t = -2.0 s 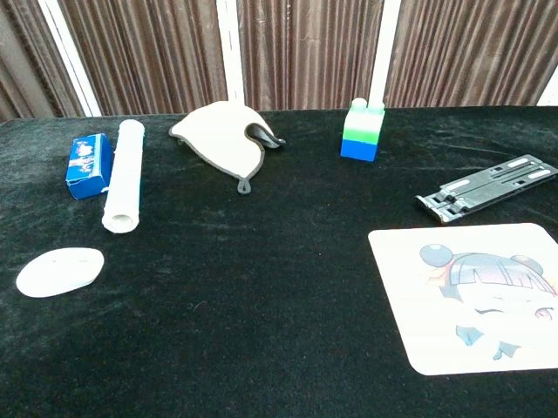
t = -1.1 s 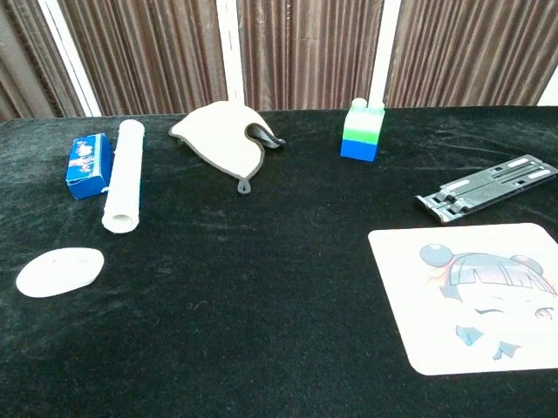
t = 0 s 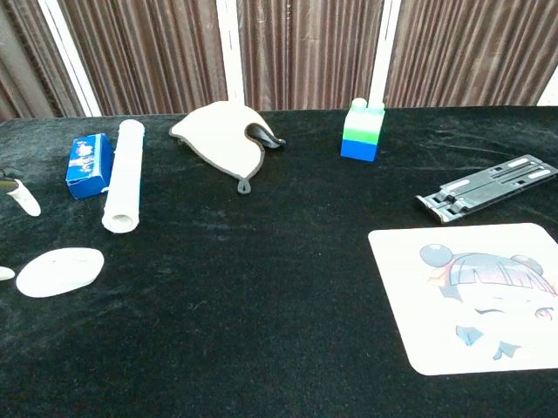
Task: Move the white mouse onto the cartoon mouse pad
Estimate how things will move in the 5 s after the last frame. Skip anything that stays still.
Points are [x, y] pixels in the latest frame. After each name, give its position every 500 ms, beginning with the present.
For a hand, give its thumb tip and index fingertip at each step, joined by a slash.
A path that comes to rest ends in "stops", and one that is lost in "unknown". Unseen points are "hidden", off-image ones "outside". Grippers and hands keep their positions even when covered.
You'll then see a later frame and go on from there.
white computer mouse: [60, 272] [60, 272] [59, 276] [96, 241] [175, 199] [262, 195] [316, 215] [320, 230] [322, 236] stops
left robot hand: [12, 273]/[37, 213] [44, 288]/[67, 229] [59, 301]/[77, 255] [93, 269]/[112, 220] [169, 226]/[190, 179] [257, 217]/[278, 176] [295, 229]/[316, 177] [219, 205]/[251, 120] [82, 186]/[126, 79] outside outside

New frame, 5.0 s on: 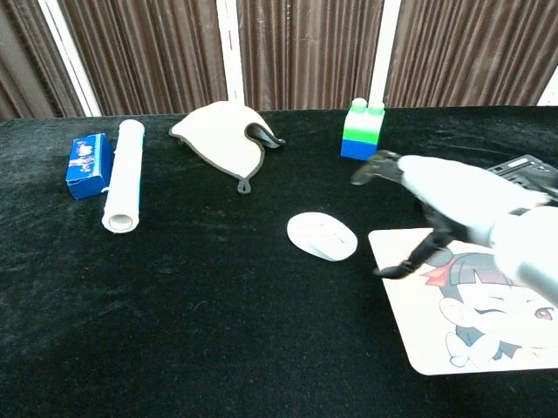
white computer mouse: [322, 236] [322, 236] [322, 236] [325, 232] [319, 225] [351, 212] [425, 231] [471, 271] [486, 290] [490, 296] [483, 288]
right robot hand: [376, 273]/[353, 182] [315, 256]/[313, 177] [295, 260]/[301, 190] [309, 253]/[316, 203] [311, 246]/[316, 203] [348, 235]/[346, 189] [425, 255]/[413, 206] [477, 295]/[453, 238] [509, 317]/[470, 249] [523, 320]/[481, 245] [512, 307]/[477, 235]

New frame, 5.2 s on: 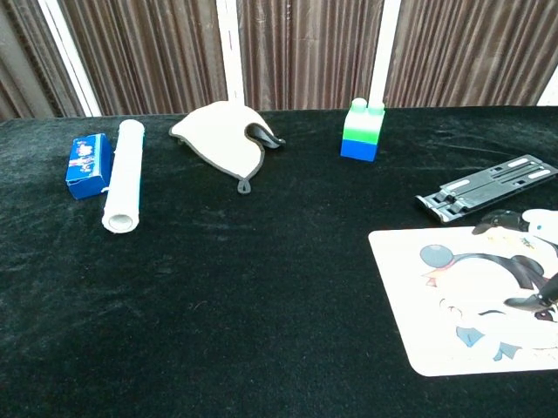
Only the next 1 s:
white computer mouse: [480, 285] [458, 274] [438, 269]
right robot hand: [507, 302]/[474, 233] [485, 281]/[456, 215] [466, 268]/[439, 205]

